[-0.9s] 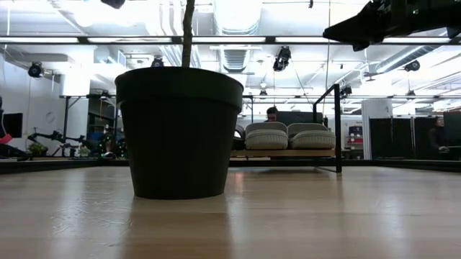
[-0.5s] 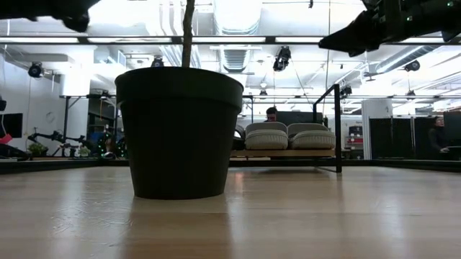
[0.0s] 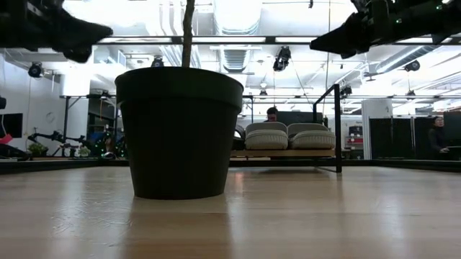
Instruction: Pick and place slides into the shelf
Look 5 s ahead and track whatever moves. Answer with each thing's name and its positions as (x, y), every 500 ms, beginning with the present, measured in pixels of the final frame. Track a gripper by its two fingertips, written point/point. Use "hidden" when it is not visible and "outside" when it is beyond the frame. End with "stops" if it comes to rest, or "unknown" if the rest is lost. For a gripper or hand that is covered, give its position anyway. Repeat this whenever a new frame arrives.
robot's left gripper: (113, 34)/(113, 34) (109, 49)/(109, 49) (106, 60)/(106, 60) (106, 56)/(106, 56) (108, 53)/(108, 53) (98, 54)/(98, 54) (98, 59)/(98, 59) stops
robot's right gripper: (311, 45)/(310, 47) (312, 41)/(311, 43) (338, 2)/(337, 3) (373, 24)/(373, 24) (369, 43)/(369, 43) (364, 54)/(364, 54) (363, 56)/(363, 56) (364, 64)/(364, 64) stops

